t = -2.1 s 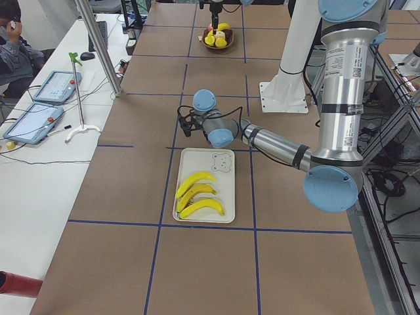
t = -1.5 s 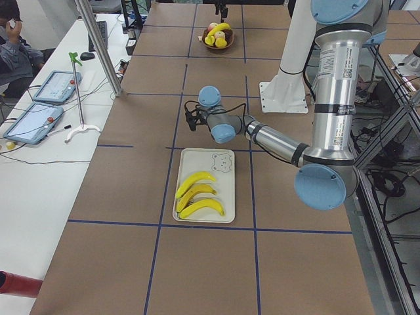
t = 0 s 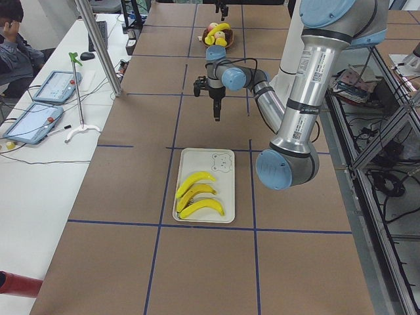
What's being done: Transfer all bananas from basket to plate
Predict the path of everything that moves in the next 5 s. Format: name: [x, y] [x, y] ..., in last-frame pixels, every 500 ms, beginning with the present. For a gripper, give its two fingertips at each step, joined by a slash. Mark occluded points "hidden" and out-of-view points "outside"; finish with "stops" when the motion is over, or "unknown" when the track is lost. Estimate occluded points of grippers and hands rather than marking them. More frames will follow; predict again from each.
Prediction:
yellow banana: [219, 28] [218, 28] [218, 28] [218, 28] [218, 28] [217, 28] [217, 28] [217, 28] [214, 25] [211, 25] [208, 27]
robot's left gripper: [218, 121]/[219, 109] [222, 114]/[222, 101] stops
robot's right gripper: [223, 20]/[217, 13] [222, 24]/[217, 17] [226, 28]/[221, 21] [228, 29]/[222, 22] [227, 30]/[222, 24] [226, 29]/[223, 26] [226, 29]/[223, 26] [225, 28]/[223, 25] [223, 25]/[221, 21] [220, 24]/[218, 21] [216, 27]/[214, 24]

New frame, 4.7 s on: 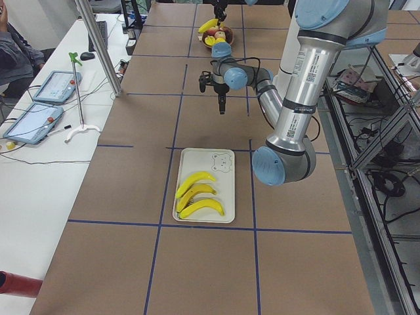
yellow banana: [209, 24] [206, 29] [203, 33] [200, 38] [201, 43] [201, 48] [203, 53] [206, 58] [208, 63] [209, 66] [209, 69]
robot's left gripper: [222, 114]/[222, 101] [222, 114]/[222, 101] [222, 113]/[222, 101] [222, 113]/[222, 101] [222, 113]/[222, 101] [222, 112]/[222, 100] [221, 109]/[220, 96] [220, 103]/[218, 90] [219, 98]/[217, 84] [218, 93]/[216, 79] [216, 88]/[213, 73]
robot's right gripper: [218, 25]/[216, 22] [214, 29]/[212, 27] [212, 35]/[210, 33] [210, 41]/[209, 39] [211, 45]/[209, 44] [212, 50]/[211, 49] [214, 55]/[213, 54] [217, 59]/[216, 59] [220, 64]/[219, 63] [220, 69]/[219, 68] [221, 70]/[220, 70]

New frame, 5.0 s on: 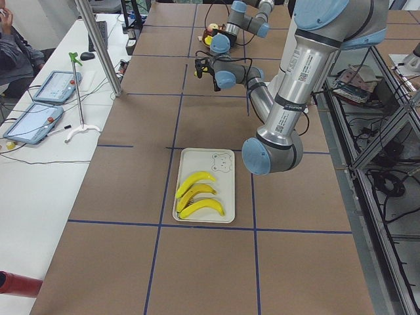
robot's left gripper: [216, 88]/[213, 73] [216, 85]/[212, 70] [216, 82]/[212, 67] [214, 80]/[210, 64] [213, 81]/[209, 66] [213, 82]/[209, 67] [213, 81]/[209, 68] [212, 79]/[209, 69] stops

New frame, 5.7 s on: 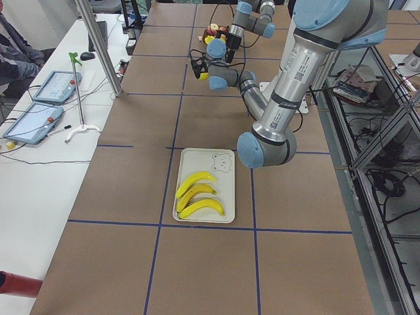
yellow banana: [213, 74] [210, 86] [207, 95] [206, 102] [203, 119] [201, 137] [197, 148] [194, 162] [193, 167] stops
robot's left gripper: [210, 80]/[208, 74] [205, 91]/[202, 85] [202, 102]/[198, 97] [201, 110]/[197, 106] [199, 127]/[195, 122] [195, 143]/[192, 138] [191, 154]/[187, 149] [189, 170]/[185, 165] [189, 177]/[183, 172] [189, 177]/[177, 165] [189, 171]/[177, 158]
robot's right gripper: [226, 69]/[224, 68] [227, 61]/[226, 58] [221, 56]/[221, 51] [215, 48]/[215, 42] [213, 39]/[211, 32] [212, 29]/[209, 23] [212, 17]/[207, 11] stops

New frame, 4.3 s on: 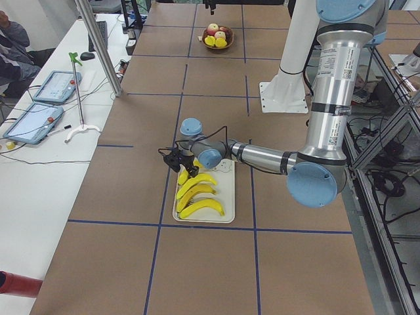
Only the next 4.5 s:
robot's left gripper: [189, 177]/[178, 167] [188, 172]/[175, 160] [193, 176]/[184, 160] [196, 188]/[196, 170] [191, 211]/[199, 192] [200, 240]/[208, 216] [203, 244]/[209, 218] [202, 242]/[209, 217] [207, 245]/[214, 220] [209, 246]/[216, 221]
robot's right gripper: [213, 14]/[208, 9] [213, 14]/[208, 9] [213, 13]/[208, 8] [212, 7]/[207, 1] outside outside stops

